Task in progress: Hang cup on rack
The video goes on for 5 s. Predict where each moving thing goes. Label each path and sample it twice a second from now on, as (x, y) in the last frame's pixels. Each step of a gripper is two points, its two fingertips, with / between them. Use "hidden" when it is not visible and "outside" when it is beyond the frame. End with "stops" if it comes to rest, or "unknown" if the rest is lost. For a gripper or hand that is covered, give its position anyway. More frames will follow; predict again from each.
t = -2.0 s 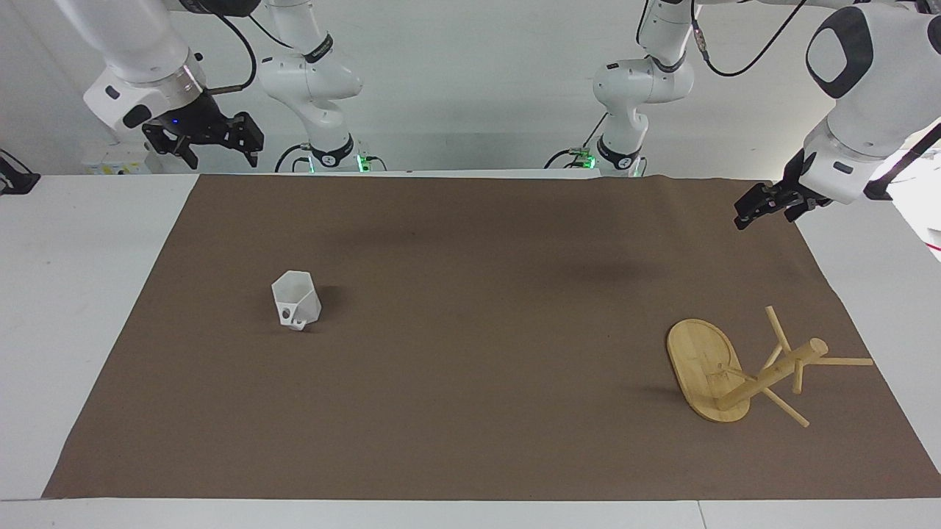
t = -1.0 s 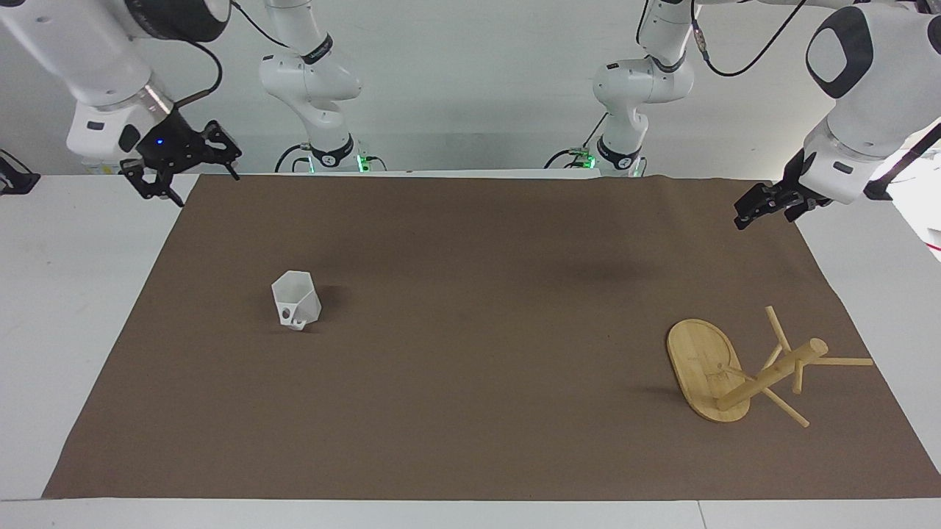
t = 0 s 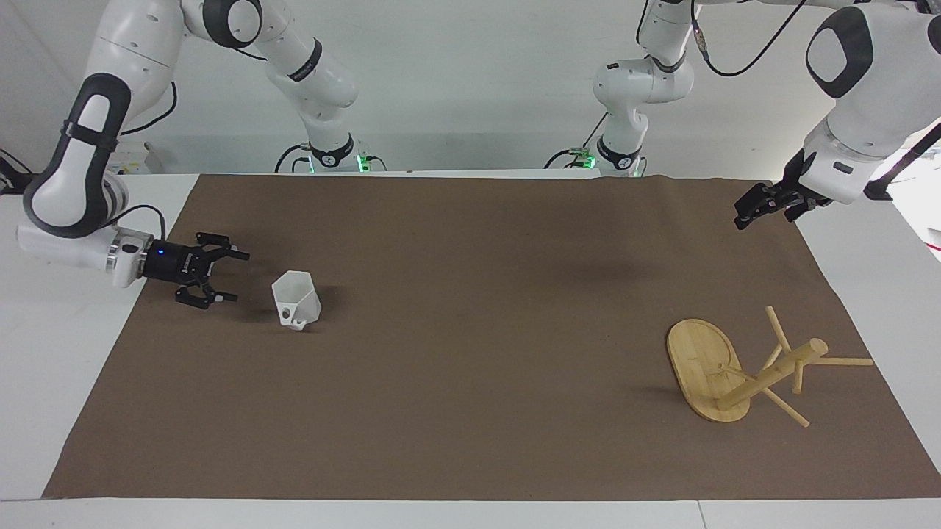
white faceted cup: (297, 300) (297, 300) (297, 300) (297, 300) (300, 297) (303, 295) (317, 290) (401, 280) (476, 272) (493, 264) (497, 264)
robot's left gripper: (743, 224)/(789, 216) (743, 224)/(789, 216) (743, 224)/(789, 216) (743, 224)/(789, 216) (742, 224)/(789, 216) (743, 224)/(789, 216) (742, 224)/(789, 217) (712, 231)/(759, 222) (577, 224)/(624, 213) (534, 248)/(578, 237) (508, 246)/(552, 238)
robot's right gripper: (239, 298)/(250, 260) (269, 306)/(279, 270) (290, 318)/(299, 282) (292, 318)/(301, 282) (306, 316)/(313, 282) (314, 315)/(320, 282) (331, 309)/(334, 281) (418, 299)/(417, 267) (488, 293)/(488, 261) (502, 285)/(504, 252) (504, 288)/(506, 255)

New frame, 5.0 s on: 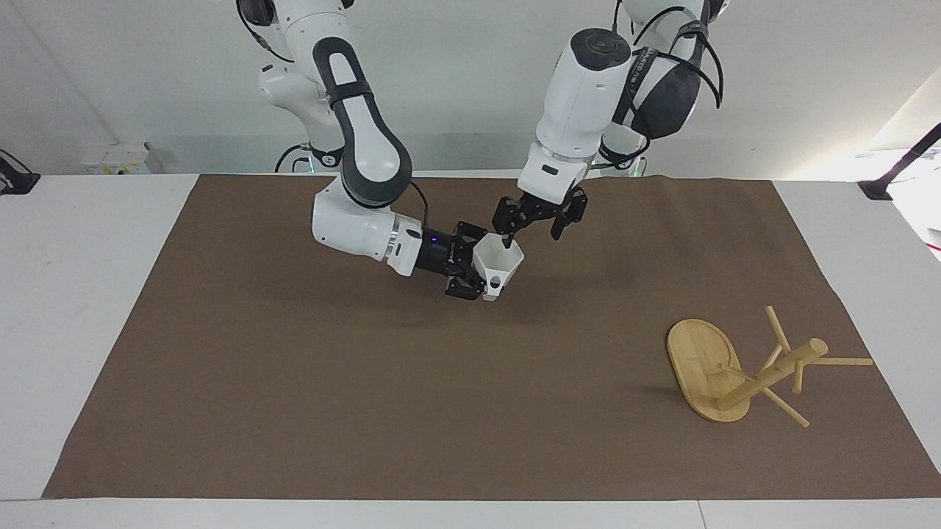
white faceted cup: (497, 264) (496, 267) (498, 269) (507, 274) (550, 294) (621, 340) (656, 352) (692, 361) (702, 365) (717, 380) (724, 383)
robot's left gripper: (507, 246)/(551, 238) (501, 264)/(528, 257) (513, 264)/(514, 263) (525, 270)/(527, 269) (562, 285)/(563, 284) (635, 332)/(636, 332) (666, 343)/(667, 343) (695, 350)/(696, 349) (704, 353)/(705, 353) (718, 357)/(719, 354) (702, 325)/(710, 312)
robot's right gripper: (504, 288)/(506, 255) (503, 289)/(506, 256) (503, 289)/(507, 257) (484, 298)/(491, 256) (357, 313)/(370, 271) (258, 310)/(284, 270) (189, 236)/(239, 208) (167, 167)/(225, 158) (177, 171)/(232, 165) stops

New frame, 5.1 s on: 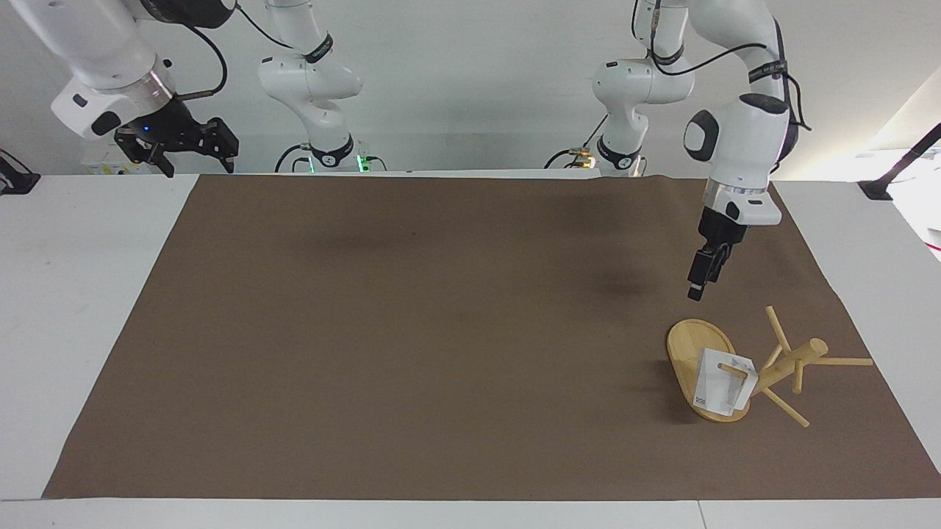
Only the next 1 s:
robot's left gripper: (697, 299)/(712, 282) (701, 232)/(737, 217) (735, 210)/(776, 202)

